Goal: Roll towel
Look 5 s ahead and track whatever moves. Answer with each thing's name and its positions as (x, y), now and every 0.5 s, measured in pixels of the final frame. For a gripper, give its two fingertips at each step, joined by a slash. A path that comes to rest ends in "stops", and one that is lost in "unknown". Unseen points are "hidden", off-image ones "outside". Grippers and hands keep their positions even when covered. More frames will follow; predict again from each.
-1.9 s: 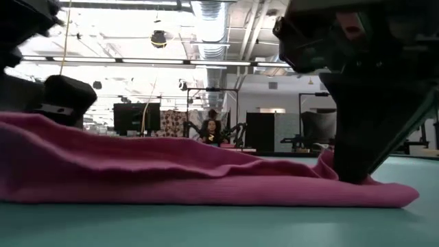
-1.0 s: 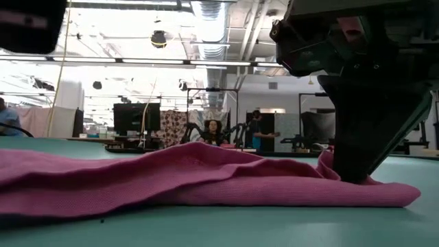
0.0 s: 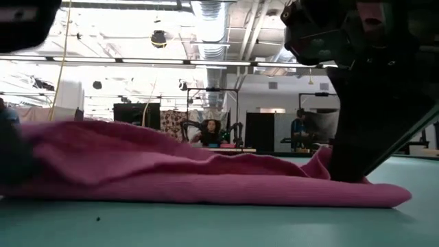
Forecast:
pink towel: (182, 173) (189, 177) (189, 178) (192, 178) stops
left gripper: (38, 168)/(24, 177) (86, 113)/(77, 123) (26, 71)/(17, 82) outside outside outside outside outside outside outside (64, 113)/(56, 120)
right gripper: (341, 178)/(346, 183) (340, 178)/(345, 183) (338, 178)/(344, 183) (328, 174)/(333, 178) (336, 156)/(342, 160) (339, 114)/(358, 122) (342, 73)/(374, 84) (345, 31)/(390, 47) outside (295, 96)/(334, 115) (305, 128)/(310, 136)

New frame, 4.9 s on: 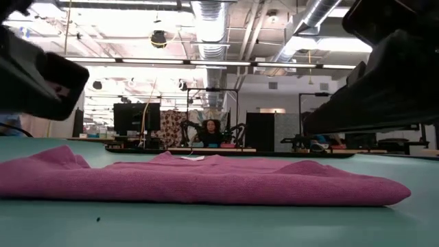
pink towel: (193, 179) (193, 179) (194, 179) (196, 180) (196, 180) (194, 180) (189, 180) (184, 180) (176, 167) (164, 163) (148, 164)
left gripper: (62, 103)/(54, 110) (74, 149)/(66, 155) (81, 176)/(70, 179) (82, 177)/(71, 179) (82, 177)/(71, 179) (80, 177)/(69, 179) (74, 178)/(63, 180) (67, 178)/(56, 181) (46, 176)/(33, 179) (26, 164)/(16, 168) (7, 144)/(3, 151)
right gripper: (304, 123)/(309, 131) (312, 149)/(318, 156) (322, 161)/(329, 166) (319, 118)/(330, 128) (317, 148)/(350, 177) (320, 170)/(359, 205) (330, 178)/(352, 200) (340, 185)/(346, 196) (320, 148)/(323, 156) (305, 145)/(307, 151) (292, 164)/(295, 169)

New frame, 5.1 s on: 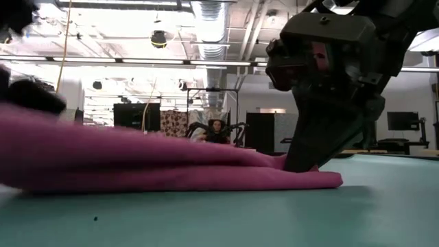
pink towel: (145, 164) (144, 157) (145, 158) (151, 163) (163, 171) (169, 172) (173, 170) (173, 170) (172, 171) stops
left gripper: (3, 141)/(0, 148) outside outside (60, 119)/(49, 127) (67, 154)/(57, 158) (75, 167)/(65, 169) (74, 167)/(64, 169) (73, 166)/(63, 169) (75, 138)/(66, 142) (88, 100)/(81, 108) (102, 146)/(93, 151)

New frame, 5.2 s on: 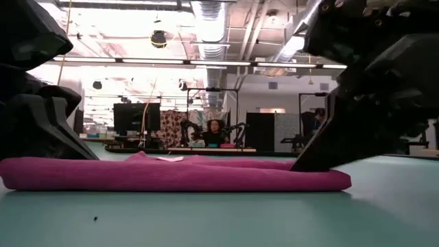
pink towel: (173, 174) (176, 173) (189, 173) (188, 173) (185, 172) (175, 171) (160, 170) (146, 167) (132, 166) (127, 172) (123, 176)
left gripper: (108, 169)/(97, 172) (110, 169)/(99, 171) (120, 167)/(110, 170) (120, 167)/(110, 170) (120, 167)/(109, 170) (111, 168)/(100, 171) (79, 172)/(65, 175) (58, 174)/(42, 177) (41, 175)/(24, 178) outside outside
right gripper: (291, 169)/(298, 173) (295, 99)/(305, 109) (286, 130)/(309, 149) (300, 163)/(324, 182) (297, 169)/(315, 182) (299, 168)/(303, 175) (310, 151)/(314, 159) (291, 146)/(292, 153) (268, 141)/(268, 148) (262, 153)/(260, 159) (259, 162)/(257, 167)

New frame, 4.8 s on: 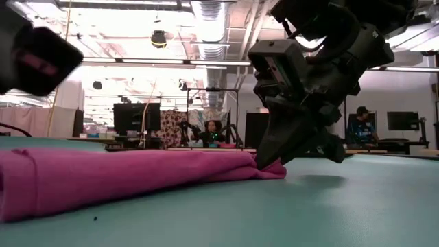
pink towel: (125, 176) (123, 175) (134, 174) (147, 173) (142, 174) (137, 175) (134, 175) (135, 175) (138, 177) (147, 173) (159, 165)
left gripper: outside outside (74, 136)/(62, 143) (105, 166)/(91, 170) outside outside outside (69, 122)/(0, 137) (83, 146)/(0, 170) (90, 154)/(27, 178) (86, 141)/(72, 154)
right gripper: (261, 162)/(259, 167) (261, 162)/(260, 168) (280, 157)/(280, 163) (301, 151)/(301, 158) (296, 155)/(297, 162) (292, 160)/(293, 166) (290, 163)/(292, 168) (293, 164)/(295, 170) stops

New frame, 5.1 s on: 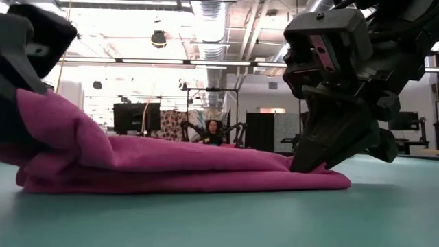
pink towel: (159, 163) (158, 162) (156, 160) (166, 169) (176, 168) (181, 158) (175, 163) (171, 169) (148, 155) (147, 160) (147, 162)
left gripper: (82, 134)/(69, 148) (78, 130)/(69, 139) (74, 123)/(69, 130) (75, 145)/(69, 152) (74, 150)/(69, 157) (74, 150)/(69, 157) (80, 148)/(75, 156) (86, 149)/(81, 156) (50, 102)/(42, 114) outside (84, 85)/(77, 95)
right gripper: (296, 166)/(297, 172) (297, 166)/(299, 171) (296, 165)/(298, 171) (296, 163)/(298, 169) (295, 144)/(297, 150) (293, 101)/(296, 107) (273, 104)/(279, 111) (262, 142)/(270, 148) (257, 165)/(266, 170) stops

